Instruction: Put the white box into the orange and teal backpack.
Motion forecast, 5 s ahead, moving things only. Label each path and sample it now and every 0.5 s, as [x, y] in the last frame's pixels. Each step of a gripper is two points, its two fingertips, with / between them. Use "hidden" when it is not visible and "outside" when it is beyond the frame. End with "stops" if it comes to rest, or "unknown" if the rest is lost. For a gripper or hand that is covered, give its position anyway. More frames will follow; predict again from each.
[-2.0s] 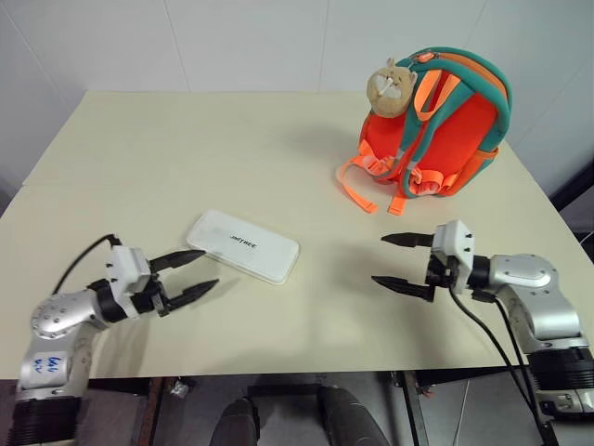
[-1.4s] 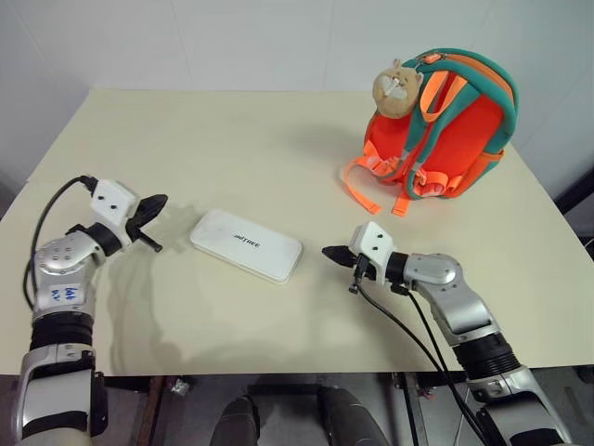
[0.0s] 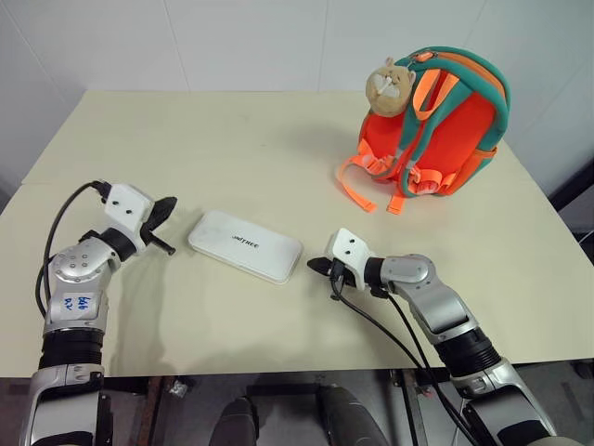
white box: [245, 247] [261, 253] [281, 260] [312, 269] [318, 270] [318, 270] [318, 270] [323, 273] [326, 276] [303, 265] [283, 257]
left gripper: [176, 197]/[176, 201] [204, 225]/[203, 230] [228, 243]/[227, 248] [255, 257]/[254, 261] [239, 261]/[243, 267] [259, 264]/[266, 260] [271, 270]/[279, 267] [290, 276]/[300, 270] [295, 278]/[302, 275] [272, 273]/[278, 270] [252, 270]/[258, 268]
right gripper: [308, 261]/[307, 265] [321, 259]/[320, 263] [339, 256]/[338, 260] [368, 260]/[367, 263] [394, 248]/[387, 261] [390, 252]/[373, 272] [381, 269]/[364, 289] [378, 266]/[359, 287] [381, 269]/[363, 292] [419, 216]/[392, 233] [445, 165]/[411, 178]

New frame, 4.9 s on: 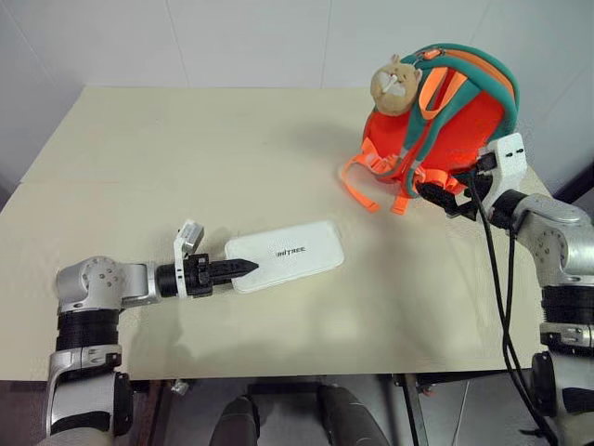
white box: [284, 256] [283, 257] [283, 257] [282, 257] [282, 256] [285, 256] [282, 256] [278, 256] [275, 256] [264, 252] [249, 246]
orange and teal backpack: [437, 125] [426, 121] [413, 115] [417, 118] [427, 125] [433, 132] [430, 133] [425, 132] [421, 131] [413, 152] [406, 190]
plush hamster zipper charm: [392, 90] [379, 85] [362, 78] [369, 83] [386, 95] [391, 106] [388, 111] [381, 109] [374, 106] [367, 132] [364, 177]
left gripper: [254, 269]/[260, 266] [254, 271]/[259, 269] [255, 273]/[261, 270] [254, 273]/[260, 270] [255, 273]/[260, 270] [257, 272]/[263, 269] [255, 272]/[261, 269] [251, 272]/[257, 269] [248, 272]/[253, 269] [238, 270]/[244, 267] [224, 266]/[229, 263]
right gripper: [449, 174]/[416, 187] [424, 157]/[397, 167] [398, 147]/[379, 153] [404, 153]/[391, 158] [426, 166]/[417, 170] [439, 173]/[415, 180] [449, 163]/[423, 172] [430, 156]/[396, 166] [410, 150]/[369, 161] [404, 175]/[371, 186] [407, 219]/[385, 232]

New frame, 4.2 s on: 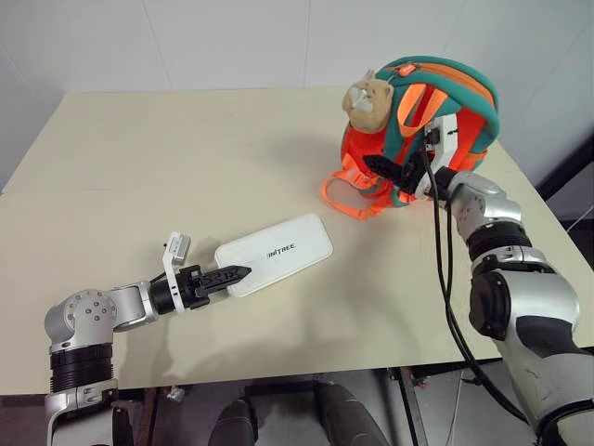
white box: [274, 256] [258, 250] [242, 244] [217, 218] [232, 197] [251, 180] [259, 171] [262, 158] [273, 170] [303, 199] [367, 206]
orange and teal backpack: [418, 130] [411, 167] [403, 204] [400, 217] [400, 215] [400, 214] [401, 213] [403, 211] [408, 215] [413, 221] [415, 223]
plush hamster zipper charm: [368, 105] [366, 150] [363, 195] [374, 216] [369, 212] [361, 210] [356, 208] [357, 203] [371, 209] [377, 216] [368, 216]
left gripper: [247, 272]/[252, 269] [233, 268]/[238, 266] [218, 264]/[223, 262] [195, 246]/[198, 243] [202, 230]/[206, 228] [212, 217]/[217, 216] [217, 208]/[223, 209] [222, 192]/[228, 195] [231, 197]/[238, 203] [261, 209]/[267, 222] [332, 201]/[332, 221]
right gripper: [402, 148]/[362, 158] [405, 192]/[377, 204] [408, 237]/[391, 250] [412, 248]/[403, 260] [407, 246]/[398, 258] [402, 246]/[392, 258] [400, 246]/[389, 259] [406, 250]/[396, 262] [419, 257]/[409, 269] [420, 260]/[411, 272] [413, 261]/[403, 273]

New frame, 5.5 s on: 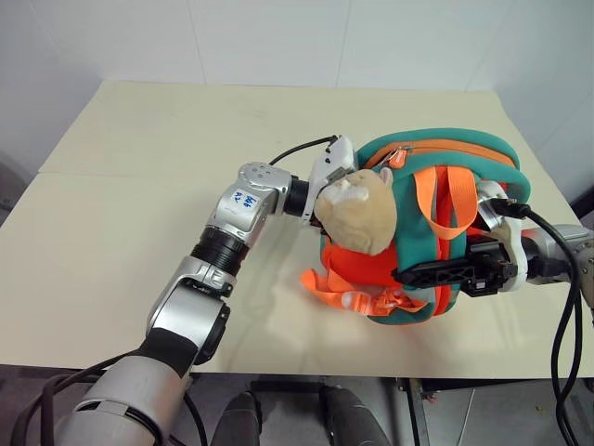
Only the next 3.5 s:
orange and teal backpack: [421, 225] [411, 225] [413, 223] [409, 223] [398, 224] [394, 227] [398, 228] [401, 226]
plush hamster zipper charm: [356, 212] [360, 215] [365, 213] [364, 209] [321, 198] [279, 208] [282, 245] [285, 263]
left gripper: [371, 214]/[369, 235] [317, 184]/[318, 229] [337, 185]/[337, 238] [352, 192]/[354, 230] [306, 190]/[308, 206] [268, 203]/[271, 214] [271, 239]/[274, 256] [267, 250]/[270, 285]
right gripper: [404, 264]/[394, 276] [400, 263]/[390, 275] [398, 259]/[388, 271] [396, 259]/[386, 271] [392, 263]/[382, 275] [391, 269]/[381, 281] [401, 262]/[383, 279] [427, 242]/[389, 270]

